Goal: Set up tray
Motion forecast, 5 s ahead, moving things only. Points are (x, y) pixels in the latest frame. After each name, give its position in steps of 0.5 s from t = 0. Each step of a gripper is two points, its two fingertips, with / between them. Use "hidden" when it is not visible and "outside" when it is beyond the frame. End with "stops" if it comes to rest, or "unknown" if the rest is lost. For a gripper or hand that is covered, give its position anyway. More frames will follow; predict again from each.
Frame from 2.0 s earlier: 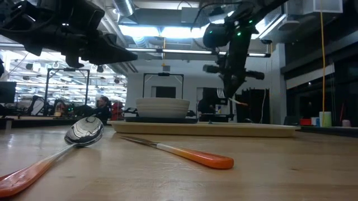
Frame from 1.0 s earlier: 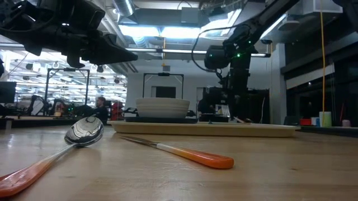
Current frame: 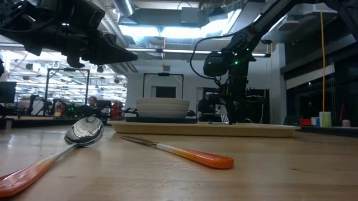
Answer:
robot's left gripper: (136, 58)/(136, 58) (136, 58)/(136, 58) (136, 57)/(135, 57) (136, 57)/(135, 57) (136, 57)/(135, 57) (136, 57)/(135, 57) (135, 57)/(135, 57) (135, 60)/(134, 60) (135, 60)/(134, 60) (135, 60)/(134, 60) (126, 58)/(126, 58)
robot's right gripper: (232, 125)/(232, 125) (232, 124)/(233, 125) (230, 124)/(231, 124) (231, 129)/(232, 129) (231, 129)/(233, 129) (228, 129)/(234, 130) (225, 125)/(232, 126) (237, 120)/(243, 119) (224, 91)/(230, 91) (209, 63)/(216, 63) (207, 77)/(213, 77)

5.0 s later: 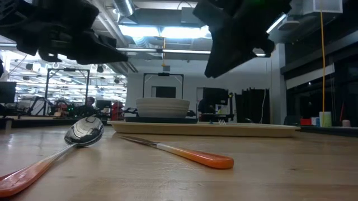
robot's left gripper: (126, 58)/(126, 58) (115, 59)/(115, 59) (112, 61)/(112, 61) (106, 69)/(106, 69) (76, 65)/(76, 65) (71, 63)/(70, 63) (75, 76)/(69, 74) (78, 95)/(69, 89) (85, 117)/(80, 110) (87, 115)/(82, 107) (89, 126)/(83, 119)
robot's right gripper: (207, 77)/(213, 77) (208, 95)/(208, 95) (211, 69)/(211, 69) (205, 72)/(206, 73) stops

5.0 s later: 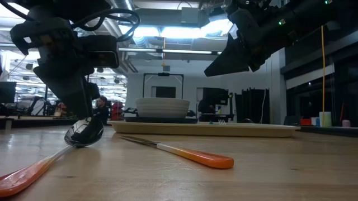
spoon with orange handle: (54, 157) (53, 158) (53, 156) (49, 146) (85, 120) (122, 95) (154, 74) (166, 71) (170, 64) (174, 57) (177, 52)
robot's left gripper: (89, 126)/(83, 119) (86, 134)/(80, 129) (84, 133)/(81, 130) (87, 125)/(87, 125) (105, 93)/(105, 93) (131, 60)/(131, 60) (140, 55)/(140, 55) (147, 53)/(147, 53) (153, 41)/(153, 41) (153, 33)/(153, 33) (152, 32)/(153, 32)
robot's right gripper: (204, 75)/(205, 75) (204, 74)/(205, 75) (204, 74)/(205, 75) (204, 74)/(205, 75) (205, 75)/(205, 75) (205, 75)/(205, 75) (204, 74)/(205, 74) (197, 60)/(197, 61) (182, 32)/(184, 32) (177, 30)/(183, 29) (167, 46)/(174, 41)

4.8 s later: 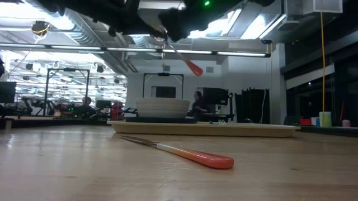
spoon with orange handle: (177, 52) (177, 50) (177, 48) (177, 47) (176, 47) (176, 47) (176, 47) (176, 44) (181, 39) (195, 45) (198, 52)
robot's left gripper: (152, 32)/(152, 32) (153, 32)/(153, 32) (153, 30)/(153, 30) (153, 30)/(153, 30) (152, 30)/(152, 30) (152, 30)/(153, 30) (152, 30)/(153, 30) (152, 32)/(154, 31) (143, 23)/(144, 21) (121, 34)/(121, 33) (108, 37)/(108, 37)
robot's right gripper: (168, 35)/(176, 32) (170, 51)/(177, 46) (172, 54)/(180, 50) (175, 55)/(181, 51) (175, 53)/(176, 53) (175, 53)/(176, 53) (175, 53)/(176, 53) (176, 53)/(176, 52) (175, 41)/(176, 41) (193, 54)/(194, 54) (194, 65)/(195, 65)

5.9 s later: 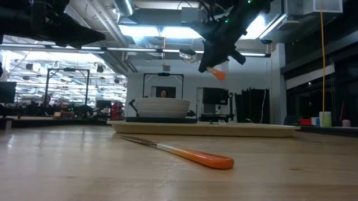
spoon with orange handle: (203, 64) (214, 77) (216, 92) (220, 100) (222, 102) (222, 108) (221, 116) (221, 118) (221, 121) stops
robot's right gripper: (200, 71)/(200, 71) (213, 83)/(214, 84) (214, 97)/(214, 97) (219, 106)/(220, 106) (221, 108)/(221, 108) (218, 116)/(218, 116) (219, 123)/(220, 123) (220, 123)/(220, 123) (218, 126)/(219, 126) stops

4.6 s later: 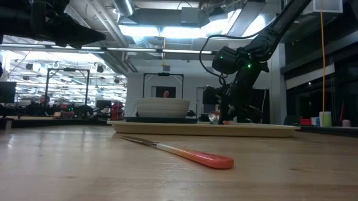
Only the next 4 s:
robot's left gripper: (104, 37)/(104, 37) (104, 37)/(104, 37) (104, 37)/(104, 37) (104, 37)/(104, 37) (104, 37)/(104, 37) (104, 37)/(104, 37) (104, 37)/(104, 37) (104, 37)/(104, 37) (104, 46)/(104, 46)
robot's right gripper: (219, 126)/(219, 126) (218, 126)/(220, 127) (220, 126)/(221, 126) (218, 113)/(219, 113) (211, 105)/(211, 105) (196, 83)/(196, 83) (199, 61)/(199, 61) (210, 44)/(210, 44) (210, 48)/(210, 48)

